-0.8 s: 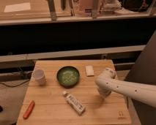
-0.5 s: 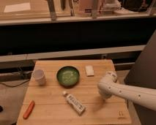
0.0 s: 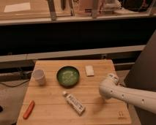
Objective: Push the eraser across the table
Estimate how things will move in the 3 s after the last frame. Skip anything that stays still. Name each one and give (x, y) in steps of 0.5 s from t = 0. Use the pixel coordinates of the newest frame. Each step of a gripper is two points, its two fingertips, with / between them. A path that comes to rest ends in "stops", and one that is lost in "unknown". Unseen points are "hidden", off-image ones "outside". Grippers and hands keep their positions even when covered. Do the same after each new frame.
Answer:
robot's right gripper: (105, 97)/(104, 96) (104, 97)/(104, 96) (104, 96)/(103, 95) (104, 91)/(103, 90) (103, 89)/(102, 88) stops

